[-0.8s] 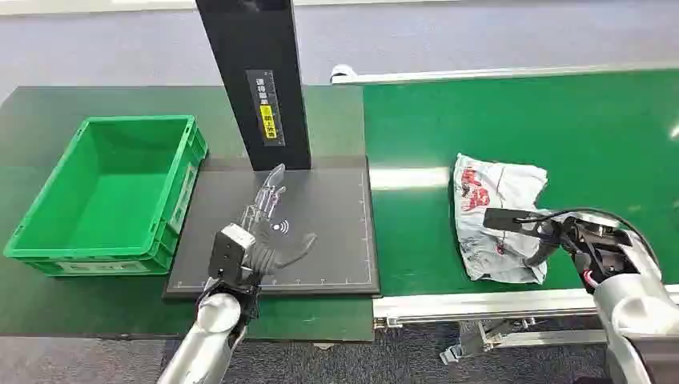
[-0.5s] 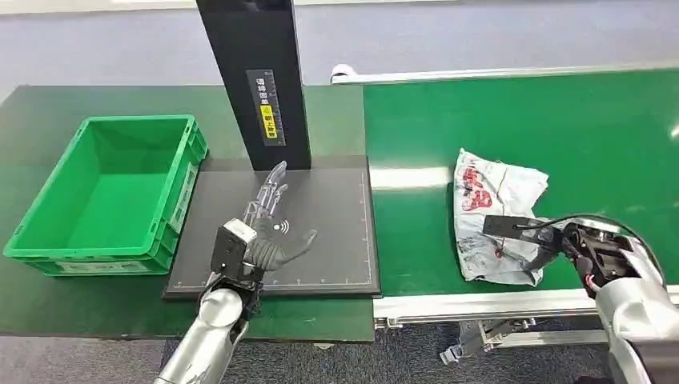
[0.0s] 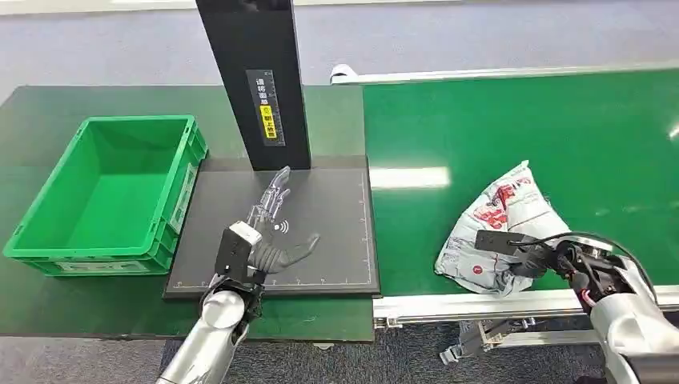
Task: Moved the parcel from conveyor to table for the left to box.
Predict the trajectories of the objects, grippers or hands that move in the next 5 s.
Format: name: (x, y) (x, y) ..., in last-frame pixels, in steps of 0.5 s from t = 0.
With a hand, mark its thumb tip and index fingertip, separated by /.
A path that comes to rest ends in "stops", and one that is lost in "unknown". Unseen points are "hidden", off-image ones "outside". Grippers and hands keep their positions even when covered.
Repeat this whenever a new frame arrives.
white plastic parcel with red print: (502, 234) (492, 237) (470, 198) (407, 203) (325, 252) (320, 246) (341, 220) (345, 224) stops
white mailer bag with red logo: hidden hidden hidden hidden (675, 170) (672, 179) (669, 186) (667, 193) (665, 201) (663, 209) (662, 215)
left robot hand: (317, 236)/(287, 168) (319, 233)/(291, 165) (296, 223)/(259, 160) (273, 210)/(232, 157) (261, 198)/(221, 155) (260, 200)/(220, 159) (266, 214)/(227, 169) (315, 240)/(276, 172) (341, 265)/(315, 193) (390, 257)/(369, 189) (404, 263)/(393, 204)
right robot hand: (509, 268)/(510, 249) (499, 270)/(504, 254) (490, 211)/(499, 191) (432, 203)/(437, 183) (342, 252)/(337, 232) (340, 240)/(348, 202) (371, 198)/(402, 126) (377, 205)/(393, 139) (381, 202)/(403, 135) (392, 187)/(425, 115) (392, 185)/(427, 113)

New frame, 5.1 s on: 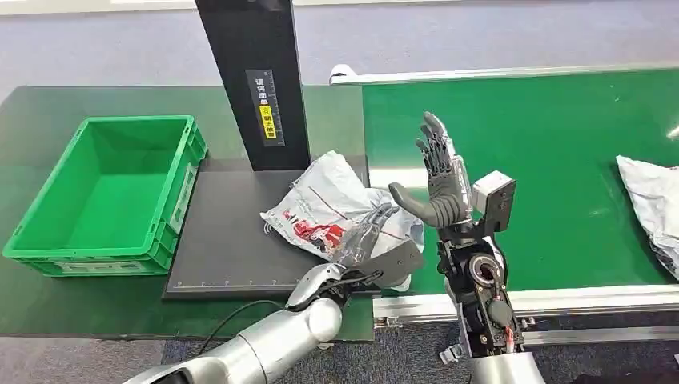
white plastic parcel with red print: (345, 224) (347, 222) (341, 224) (332, 225) (293, 217) (272, 184) (237, 138) (200, 116) (173, 122) (169, 156) (149, 143)
white mailer bag with red logo: (662, 216) (659, 220) (654, 221) (648, 222) (640, 223) (634, 224) (626, 226) (617, 226) (608, 226) (599, 226) (590, 226)
left robot hand: (404, 265)/(396, 208) (394, 269)/(398, 232) (372, 261)/(371, 235) (351, 251)/(349, 227) (303, 224)/(290, 216) (260, 182)/(253, 172) (214, 138)/(213, 126) (184, 114)/(179, 98) (173, 115)/(161, 96) (175, 146)/(165, 128) (118, 140)/(103, 128)
right robot hand: (392, 186)/(426, 114) (379, 190)/(411, 118) (373, 192)/(403, 118) (369, 198)/(400, 122) (344, 193)/(374, 113) (358, 177)/(377, 114) (368, 186)/(380, 132) (370, 195)/(381, 144) (369, 200)/(379, 147) (360, 201)/(368, 144) (355, 200)/(362, 141)

